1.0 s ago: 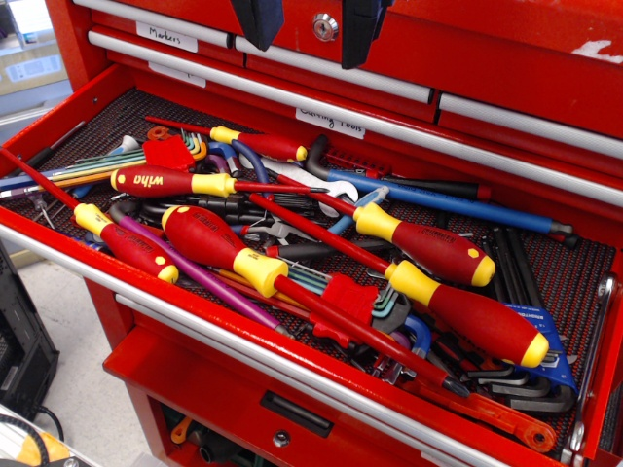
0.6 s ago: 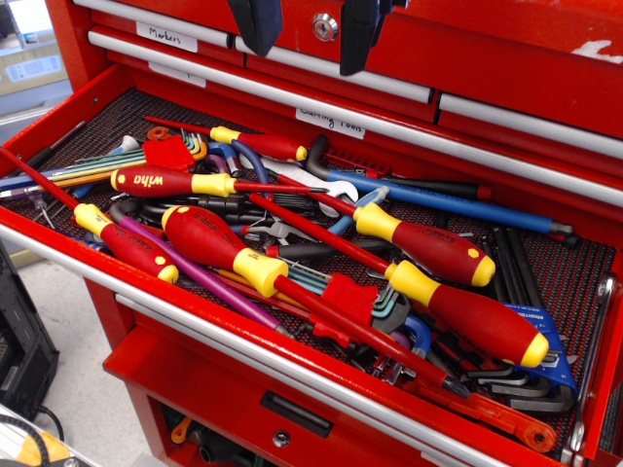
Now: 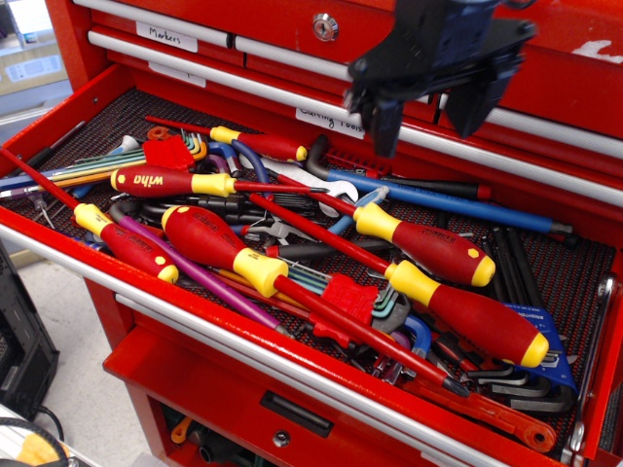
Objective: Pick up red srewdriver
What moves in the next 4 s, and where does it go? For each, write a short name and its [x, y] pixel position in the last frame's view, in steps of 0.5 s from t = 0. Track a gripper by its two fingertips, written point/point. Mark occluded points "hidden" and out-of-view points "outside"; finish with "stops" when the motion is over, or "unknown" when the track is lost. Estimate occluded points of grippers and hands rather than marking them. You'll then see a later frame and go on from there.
red and yellow Phillips screwdriver: [411, 237] [411, 237] [411, 237] [411, 237] [410, 237] [414, 239] [427, 236] [442, 195] [451, 135]
large red and yellow screwdriver: [445, 303] [445, 303] [445, 303] [445, 303] [446, 300] [449, 301] [462, 314] [476, 329] [478, 337]
black robot gripper: [386, 156]/[464, 136] [394, 211]/[456, 185] [390, 229]/[449, 202] [387, 248]/[442, 220] [388, 257]/[431, 232] [395, 257]/[429, 234] [406, 257]/[441, 231] [409, 214]/[447, 185] [402, 146]/[446, 117]

